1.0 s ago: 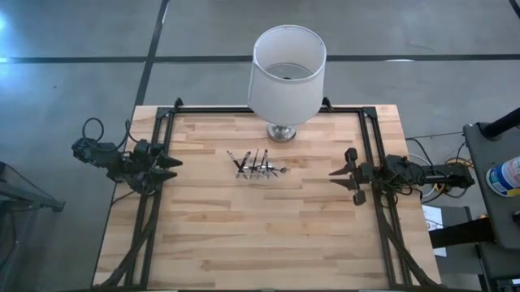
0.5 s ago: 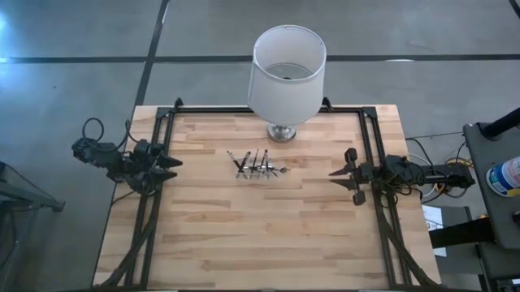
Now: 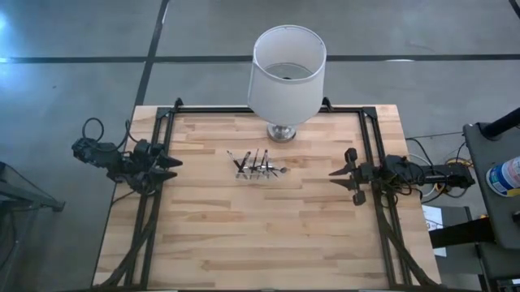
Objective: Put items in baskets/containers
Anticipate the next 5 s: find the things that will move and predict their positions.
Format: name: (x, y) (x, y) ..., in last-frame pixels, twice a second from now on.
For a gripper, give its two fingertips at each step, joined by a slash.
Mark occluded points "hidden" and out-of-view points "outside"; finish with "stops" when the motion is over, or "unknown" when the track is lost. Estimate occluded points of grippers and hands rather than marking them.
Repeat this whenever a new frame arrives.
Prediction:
robot's left gripper: (185, 165)/(181, 176) (184, 161)/(180, 174) (194, 163)/(190, 178) (204, 171)/(200, 185) (207, 175)/(203, 188) stops

